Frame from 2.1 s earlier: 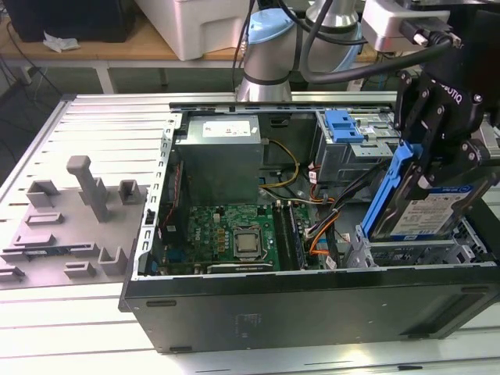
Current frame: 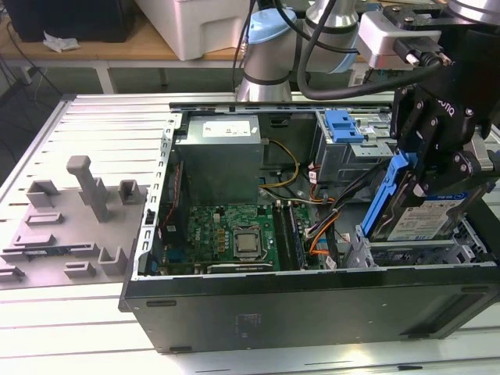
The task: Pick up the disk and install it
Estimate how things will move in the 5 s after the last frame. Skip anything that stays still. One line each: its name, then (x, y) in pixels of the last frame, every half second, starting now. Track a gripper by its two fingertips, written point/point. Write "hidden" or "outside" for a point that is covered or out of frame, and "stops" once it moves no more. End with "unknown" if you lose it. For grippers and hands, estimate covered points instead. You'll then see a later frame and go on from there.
hard disk in blue caddy: (424, 206) (418, 216) (411, 225) (405, 235) (399, 245) (396, 248) stops
gripper: (400, 181)/(410, 199) (400, 181)/(410, 199) (400, 181)/(410, 199) (400, 181)/(411, 200) (396, 170)/(418, 207) (396, 169)/(418, 208) (396, 169)/(418, 208) (396, 169)/(418, 208) (396, 169)/(418, 208) (396, 169)/(417, 207) (401, 169)/(420, 207)

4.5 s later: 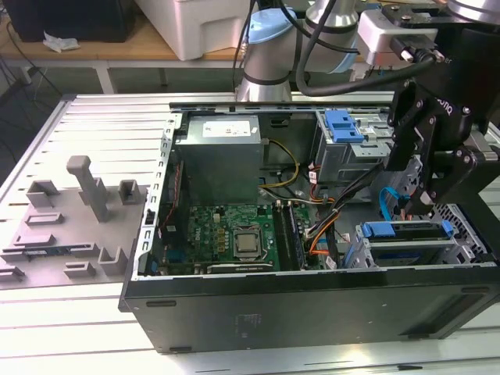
gripper: (396, 169)/(417, 207) (401, 169)/(420, 207) (405, 167)/(423, 204) (408, 165)/(423, 200) (408, 162)/(421, 196) (411, 152)/(424, 183) (414, 149)/(427, 178) (415, 148)/(429, 177) (417, 148)/(433, 174) (419, 146)/(435, 169) (421, 143)/(437, 165)

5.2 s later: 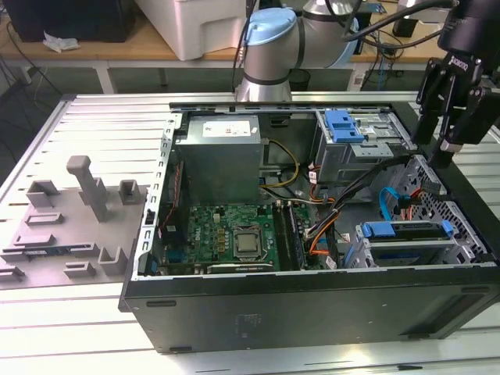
gripper: (422, 141)/(438, 163) (419, 139)/(435, 159) (421, 138)/(435, 158) (424, 140)/(438, 159) (427, 141)/(439, 161) (427, 143)/(438, 162) (429, 146)/(441, 165) (429, 147)/(441, 165) (430, 154)/(438, 166) (430, 159)/(435, 166) (429, 160)/(435, 168)

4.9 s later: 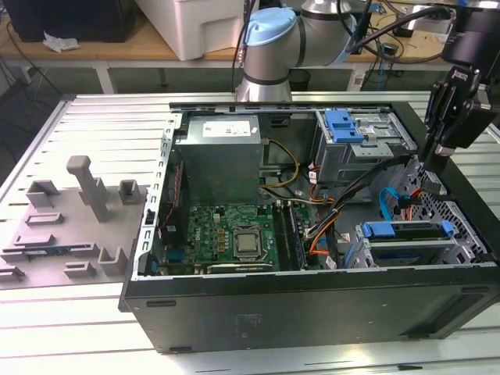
gripper: (429, 160)/(435, 167) (429, 163)/(435, 170) (428, 165)/(434, 172) (429, 166)/(436, 173) (431, 168)/(438, 174) (428, 169)/(435, 175) (426, 170)/(434, 176) (426, 172)/(434, 178) (425, 176)/(432, 181) stops

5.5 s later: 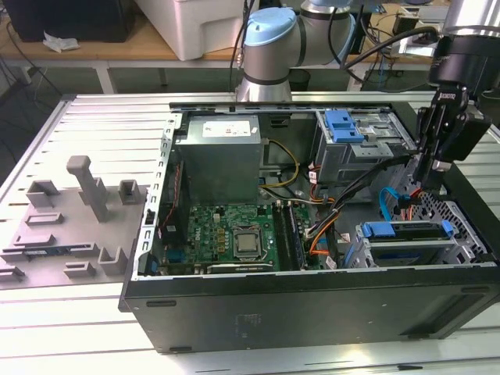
black SATA power connector: (431, 187) (431, 187) (431, 187) (430, 187) (428, 186) (426, 184) (425, 182) (426, 180) (427, 177) (425, 175) (423, 173)
gripper: (425, 179)/(433, 184) (426, 179)/(434, 184) (426, 180)/(433, 184) (428, 181)/(430, 183) (428, 181)/(430, 183) (428, 180)/(430, 182) (425, 176)/(427, 177) (426, 174)/(428, 175) (427, 170)/(429, 171) (425, 168)/(427, 169) (423, 165)/(425, 166)

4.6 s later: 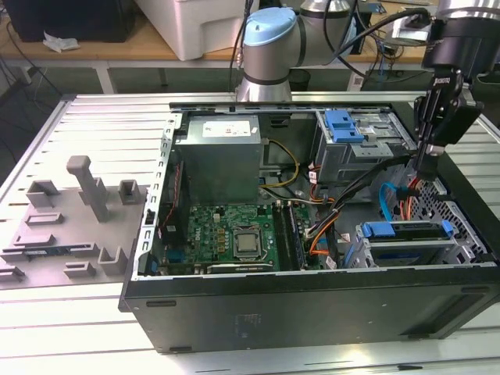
black SATA power connector: (425, 175) (423, 173) (421, 173) (421, 177) (422, 181) (422, 184) (422, 188) (425, 192) (425, 195) (425, 197) (428, 202)
gripper: (425, 168)/(427, 169) (422, 164)/(424, 166) (421, 165)/(423, 166) (420, 168)/(422, 170) (421, 174)/(423, 176) (422, 178)/(423, 180) (421, 181)/(423, 183) (423, 185)/(425, 187) (424, 188)/(426, 191) (423, 190)/(425, 193) (426, 194)/(428, 197)

